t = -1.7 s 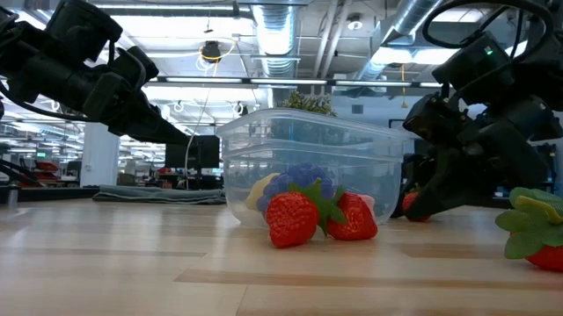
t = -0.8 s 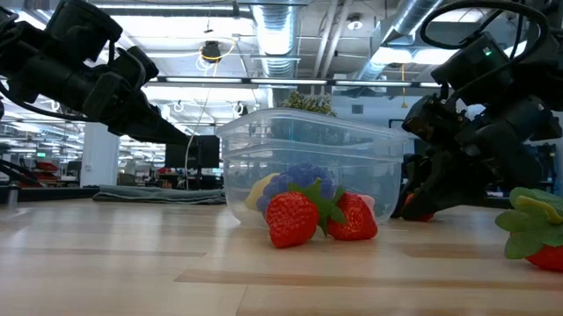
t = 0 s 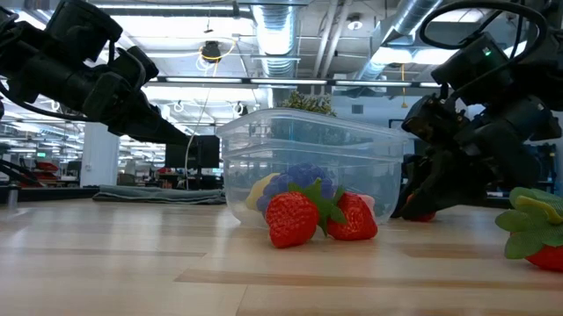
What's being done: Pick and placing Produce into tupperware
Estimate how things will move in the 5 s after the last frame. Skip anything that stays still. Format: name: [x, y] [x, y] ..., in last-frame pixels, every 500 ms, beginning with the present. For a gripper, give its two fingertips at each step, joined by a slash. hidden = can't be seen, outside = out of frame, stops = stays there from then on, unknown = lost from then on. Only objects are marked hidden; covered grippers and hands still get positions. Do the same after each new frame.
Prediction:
small red strawberry: [421, 205] [421, 205] [424, 205] [435, 201] [441, 188] [434, 186] [458, 196] [469, 204] stops
robot's right gripper: [412, 227]/[399, 225] [412, 227]/[399, 225] [410, 226]/[399, 224] [421, 216]/[408, 215] [423, 190]/[410, 191] [409, 142]/[396, 146] [378, 65]/[368, 70] [438, 155]/[428, 157] [465, 187]/[450, 189] [476, 205]/[459, 205] [475, 216]/[458, 214]

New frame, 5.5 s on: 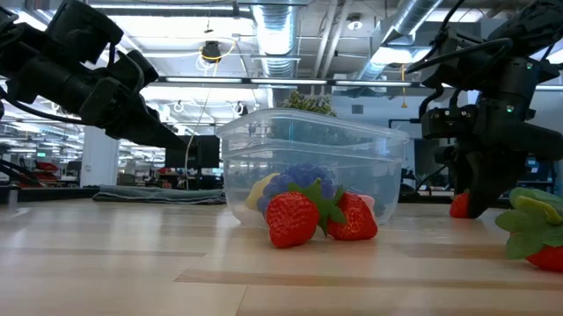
small red strawberry: [465, 205] [465, 205] [465, 205] [441, 159] [417, 114] [393, 69] [359, 83] [329, 102] [320, 111] [318, 111] [354, 189]
robot's right gripper: [472, 214]/[458, 213] [471, 214]/[459, 213] [472, 214]/[460, 213] [465, 200]/[454, 199] [434, 152]/[423, 155] [399, 75]/[385, 84] [366, 51]/[350, 62] [335, 107]/[321, 113] [325, 119]/[312, 124] stops

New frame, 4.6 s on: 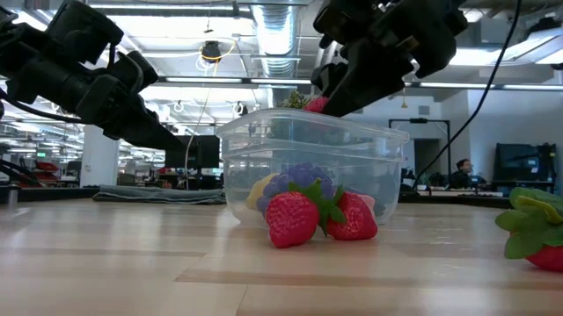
small red strawberry: [318, 111] [362, 208] stops
robot's right gripper: [325, 118]/[311, 124] [332, 108]/[312, 119] [416, 46]/[376, 76] [532, 40]/[453, 84] outside/[487, 160] outside/[504, 217] outside/[493, 205] outside/[480, 192] outside/[462, 184] outside/[467, 181] outside/[487, 259]

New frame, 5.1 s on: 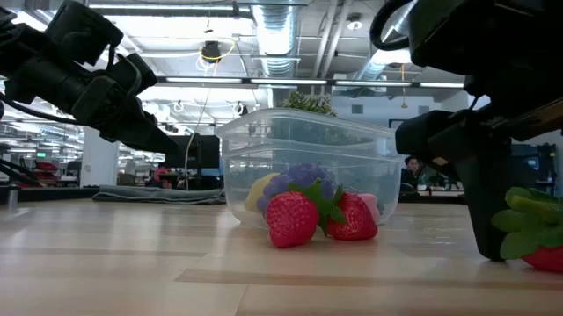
strawberry with large green leaves: [537, 232] [537, 230] [528, 227] [527, 227] [527, 227] [527, 227] [527, 227] [529, 227] [508, 196] [447, 121] [387, 45]
robot's right gripper: outside/[485, 255] outside/[492, 260] outside/[501, 263] outside/[505, 264] outside/[498, 264] outside/[503, 264] outside/[502, 264] outside/[502, 264] outside/[519, 229] [520, 12]/[456, 56] [403, 2]/[373, 29]

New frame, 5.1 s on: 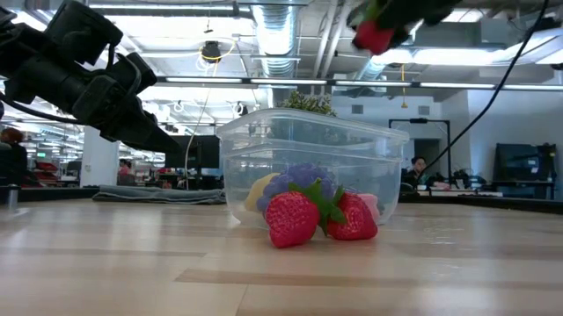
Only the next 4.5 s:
strawberry with large green leaves: [375, 30] [359, 117] [343, 204] stops
robot's left gripper: [183, 151]/[177, 147] [183, 151]/[177, 147] [182, 152]/[176, 149] [193, 132]/[187, 128] [211, 112]/[204, 114] [265, 164]/[256, 168] [288, 171]/[275, 174] [305, 188]/[292, 192] [310, 187]/[298, 194] [312, 185]/[299, 193]
robot's right gripper: [383, 23]/[359, 44] [328, 104]/[318, 112] [322, 133]/[313, 139] [350, 65]/[336, 77] [410, 6]/[391, 24] outside/[455, 14] outside/[511, 7] outside/[518, 3] outside/[523, 1] outside/[521, 3]

